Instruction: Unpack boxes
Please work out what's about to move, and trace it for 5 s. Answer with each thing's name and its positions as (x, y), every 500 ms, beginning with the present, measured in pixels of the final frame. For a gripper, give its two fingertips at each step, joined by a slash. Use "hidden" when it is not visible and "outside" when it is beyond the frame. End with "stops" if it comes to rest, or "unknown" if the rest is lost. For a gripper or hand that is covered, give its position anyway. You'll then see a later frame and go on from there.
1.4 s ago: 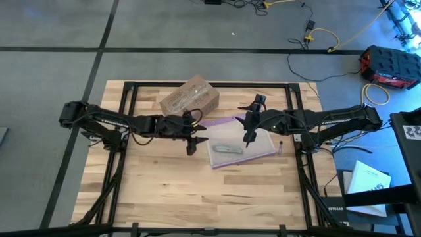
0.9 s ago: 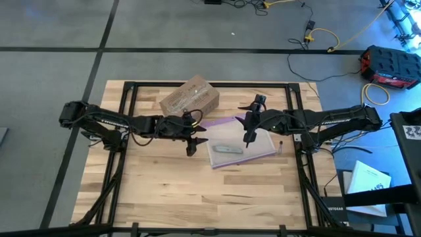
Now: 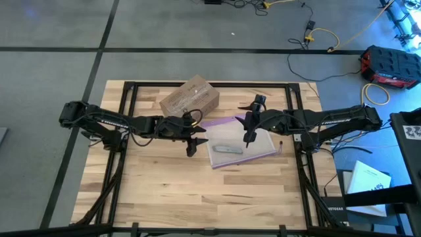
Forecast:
robot's left gripper: (206, 131)/(208, 140) (206, 131)/(208, 139) (206, 131)/(208, 139) (206, 131)/(208, 139) (206, 129)/(208, 137) (206, 120)/(207, 129) (194, 108)/(195, 119) (194, 103)/(195, 114) (193, 99)/(195, 110) (198, 119)/(197, 127) (219, 141)/(219, 149)

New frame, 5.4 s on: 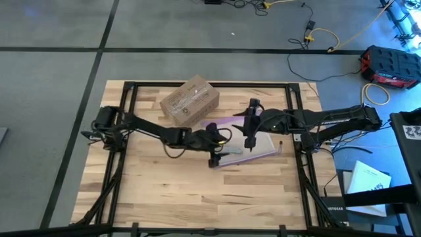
robot's left gripper: (228, 140)/(229, 152) (220, 143)/(221, 154) (220, 142)/(219, 153) (221, 145)/(221, 154) (222, 148)/(222, 152) (225, 146)/(225, 151) stops
robot's right gripper: (232, 125)/(233, 117) (236, 140)/(237, 133) (239, 148)/(240, 142) (237, 148)/(238, 142) (235, 149)/(236, 143) (232, 154)/(231, 147) (233, 153)/(233, 146) stops

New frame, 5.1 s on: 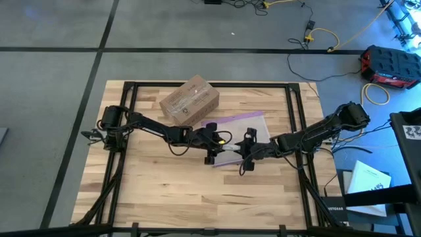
gray utility knife: (230, 147) (230, 146) (230, 147) (230, 147) (229, 146) (229, 146) (230, 144) (229, 139) (228, 133) (226, 128) (216, 123)
robot's left gripper: (226, 142)/(225, 150) (230, 140)/(230, 152) (230, 141)/(229, 152) (230, 141)/(229, 152) (230, 140)/(229, 151) (230, 139)/(229, 150) (230, 138)/(229, 149) (233, 135)/(232, 145) (231, 127)/(232, 137) (224, 122)/(225, 132) (210, 116)/(213, 127)
robot's right gripper: (234, 150)/(234, 145) (234, 148)/(234, 144) (232, 149)/(232, 144) (232, 149)/(232, 144) (232, 149)/(232, 144) (232, 147)/(232, 142) (235, 144)/(234, 140) (234, 140)/(234, 136) (233, 135)/(234, 131) (232, 129)/(232, 124) (224, 128)/(224, 123)

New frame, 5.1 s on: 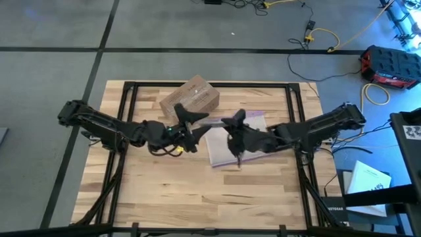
gray utility knife: (213, 122) (199, 110) (199, 113) (205, 121) (205, 127) stops
robot's left gripper: (208, 115)/(211, 126) (193, 112)/(193, 123) (194, 116)/(194, 126) (201, 128)/(201, 137) (204, 124)/(204, 133) (206, 123)/(206, 132) (208, 123)/(208, 131) stops
robot's right gripper: (222, 124)/(222, 120) (210, 111)/(210, 107) (209, 115)/(209, 111) (214, 123)/(214, 119) (212, 129)/(212, 126) stops

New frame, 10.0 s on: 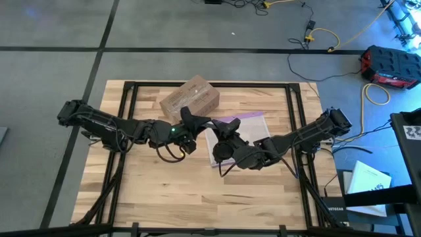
robot's left gripper: (209, 116)/(209, 120) (209, 115)/(208, 119) (209, 114)/(208, 118) (209, 113)/(208, 117) (209, 112)/(208, 116) (209, 111)/(208, 115) (209, 109)/(208, 113) stops

